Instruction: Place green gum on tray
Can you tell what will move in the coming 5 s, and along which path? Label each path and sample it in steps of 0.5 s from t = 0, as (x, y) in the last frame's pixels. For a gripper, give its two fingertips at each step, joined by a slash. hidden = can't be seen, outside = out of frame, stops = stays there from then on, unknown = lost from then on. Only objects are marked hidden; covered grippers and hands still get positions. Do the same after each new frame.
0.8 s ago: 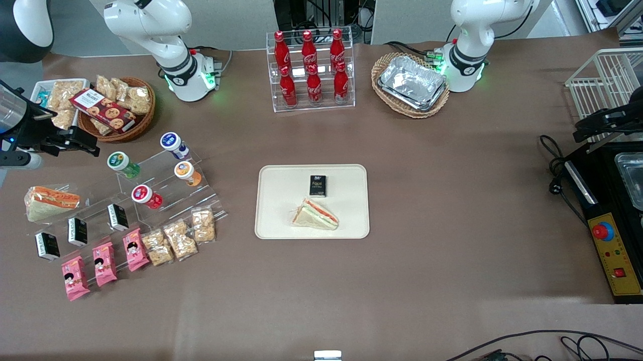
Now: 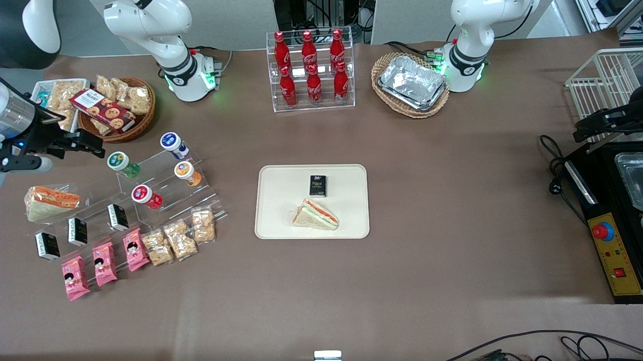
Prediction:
green gum bottle with white lid: (124, 164) (124, 164) (124, 164) (124, 164) (124, 164) (124, 164) (124, 164) (124, 164) (120, 161) (123, 136) (182, 108)
gripper: (66, 155)/(103, 154) (59, 145)/(97, 142) (72, 114)/(108, 109) (63, 120)/(100, 115) (79, 149)/(113, 144) (99, 167)/(129, 163) (105, 172)/(134, 168) (110, 172)/(131, 169) (114, 171)/(129, 170) (100, 137)/(116, 135) (181, 105)/(198, 105)

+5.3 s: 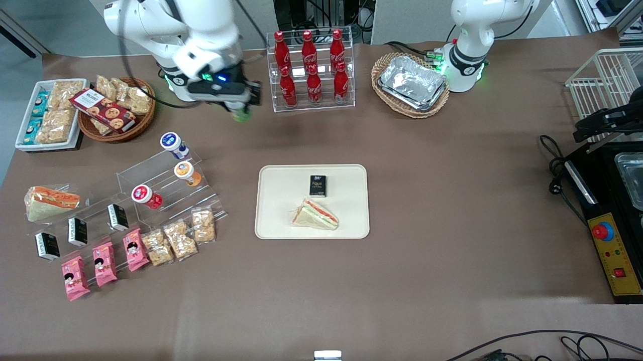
green gum bottle with white lid: (239, 110) (280, 137) (287, 159) (286, 175) stops
gripper: (230, 112)/(246, 113) (274, 141)/(288, 141) (282, 164)/(294, 165) (277, 181)/(289, 182) (278, 181)/(293, 183) (272, 183)/(297, 186) (269, 186)/(296, 190) (244, 185)/(274, 188) (172, 174)/(207, 177) (66, 166)/(108, 163) (1, 150)/(44, 149)

